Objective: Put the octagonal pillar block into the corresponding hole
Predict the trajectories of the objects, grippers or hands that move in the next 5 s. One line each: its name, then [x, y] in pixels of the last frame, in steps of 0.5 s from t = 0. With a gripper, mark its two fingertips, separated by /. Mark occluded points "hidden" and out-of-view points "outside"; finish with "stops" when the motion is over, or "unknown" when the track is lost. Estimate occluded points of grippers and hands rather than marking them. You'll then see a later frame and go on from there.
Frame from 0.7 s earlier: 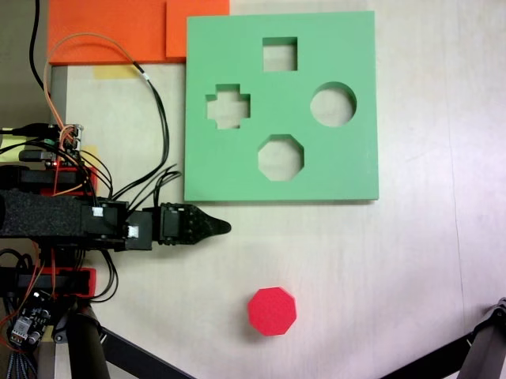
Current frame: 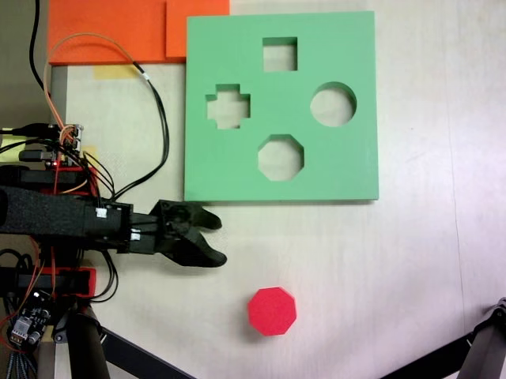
red octagonal pillar block: [272, 311] [272, 311] [272, 311] [272, 311] [272, 311] hidden hidden hidden [261, 172] [277, 163] [285, 149]
gripper: [230, 256]/[224, 231] [245, 287]/[248, 251] [255, 318]/[252, 266] [254, 341]/[255, 289] [260, 344]/[259, 293] [276, 340]/[271, 290] [270, 335]/[267, 289] [265, 286]/[257, 243] [249, 201]/[244, 158] [265, 184]/[266, 142] [274, 170]/[274, 129]

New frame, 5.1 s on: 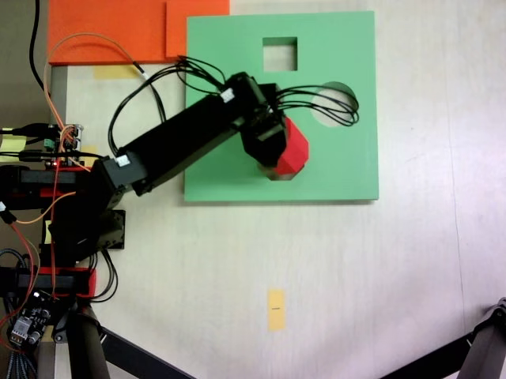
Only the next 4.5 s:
gripper: [273, 166]/[271, 125] [272, 163]/[269, 122] [268, 168]/[266, 127] [267, 171]/[264, 130] [267, 171]/[265, 131] [271, 168]/[267, 128] [270, 170]/[269, 131] [269, 176]/[269, 136] [269, 177]/[262, 128] [287, 178]/[251, 166]

